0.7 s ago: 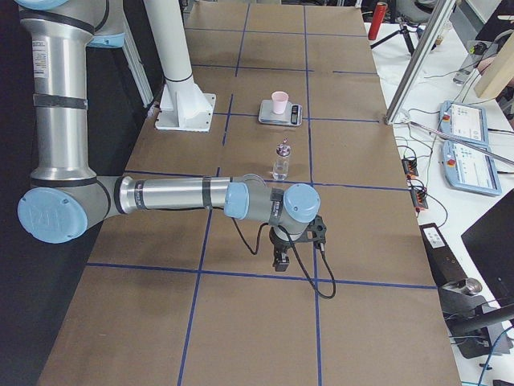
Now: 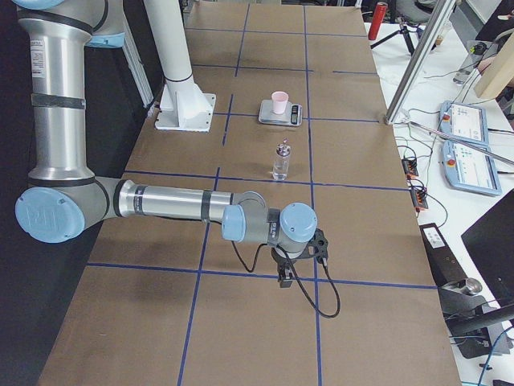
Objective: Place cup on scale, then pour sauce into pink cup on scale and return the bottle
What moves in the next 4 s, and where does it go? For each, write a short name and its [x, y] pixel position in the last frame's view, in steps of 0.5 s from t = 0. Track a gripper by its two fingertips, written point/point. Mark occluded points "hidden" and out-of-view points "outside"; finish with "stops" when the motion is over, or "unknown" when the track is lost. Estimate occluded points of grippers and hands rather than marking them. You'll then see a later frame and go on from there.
robot's right gripper: [278, 252]/[282, 280] [281, 251]/[287, 279] [291, 245]/[298, 272] [296, 241]/[305, 267] [296, 243]/[304, 269] [295, 244]/[302, 270] [294, 243]/[302, 269] [293, 241]/[301, 268] [290, 238]/[296, 265]

